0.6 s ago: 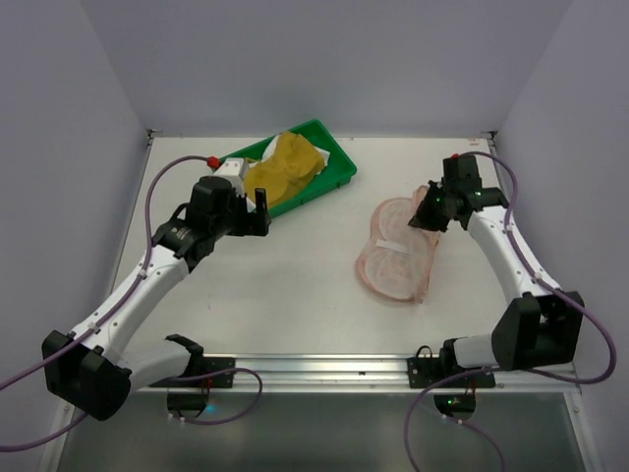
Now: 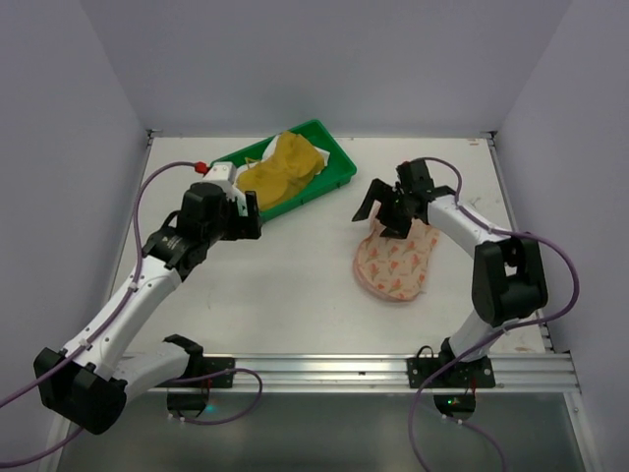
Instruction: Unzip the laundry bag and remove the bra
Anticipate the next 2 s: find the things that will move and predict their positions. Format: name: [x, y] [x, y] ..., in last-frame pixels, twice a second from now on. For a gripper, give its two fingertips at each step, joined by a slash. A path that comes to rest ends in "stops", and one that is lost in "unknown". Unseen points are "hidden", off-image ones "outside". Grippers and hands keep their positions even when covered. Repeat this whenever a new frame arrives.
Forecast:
robot's left gripper: [226, 221]/[261, 221] [204, 214]/[241, 210] [169, 234]/[207, 225] [161, 252]/[198, 241] [158, 253]/[195, 241]
robot's right gripper: [355, 218]/[380, 232] [412, 182]/[445, 189] [453, 237]/[490, 244] [457, 246]/[494, 255] [457, 246]/[493, 255]

